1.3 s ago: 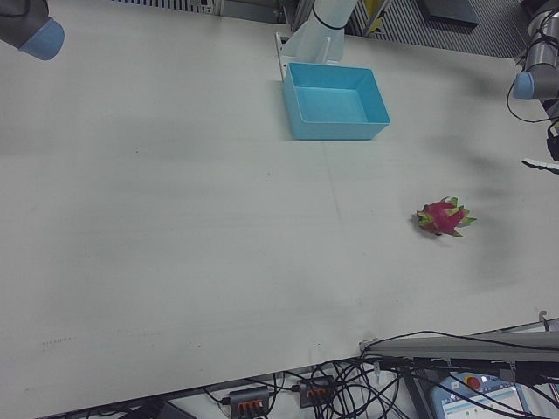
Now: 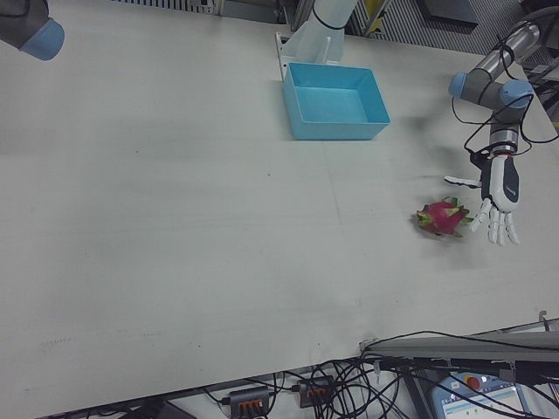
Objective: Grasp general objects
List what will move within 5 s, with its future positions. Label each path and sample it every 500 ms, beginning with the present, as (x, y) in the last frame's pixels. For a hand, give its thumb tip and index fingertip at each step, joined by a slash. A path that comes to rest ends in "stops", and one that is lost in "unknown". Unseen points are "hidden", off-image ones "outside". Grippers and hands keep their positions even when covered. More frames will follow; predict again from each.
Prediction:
pink dragon fruit: (444, 217) (444, 217) (444, 217) (444, 217) (443, 217) (443, 217) (437, 199) (431, 181) (425, 163) (411, 137) (396, 110)
white five-fingered robot hand: (445, 178)/(472, 230) (436, 182)/(460, 233) (428, 186)/(449, 237) (426, 188)/(446, 238) (427, 192)/(444, 237) (427, 195)/(442, 236) (422, 180)/(436, 218) (417, 163)/(430, 198) (411, 146)/(423, 179) (401, 120)/(407, 152) (391, 94)/(389, 125)

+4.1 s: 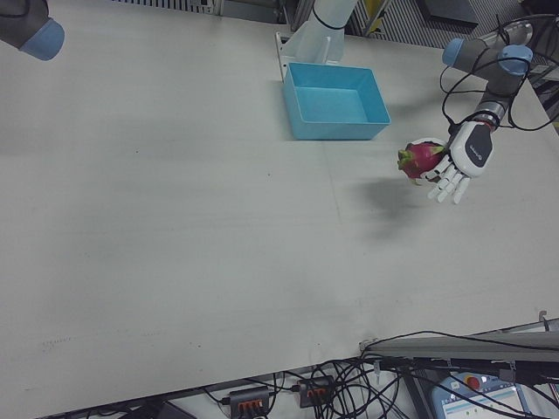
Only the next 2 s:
pink dragon fruit: (425, 161) (409, 134) (394, 107) (380, 84) (373, 78)
white five-fingered robot hand: (411, 144)/(423, 176) (400, 117)/(405, 149) (390, 91)/(387, 122) (380, 67)/(370, 98) (372, 61)/(360, 91)

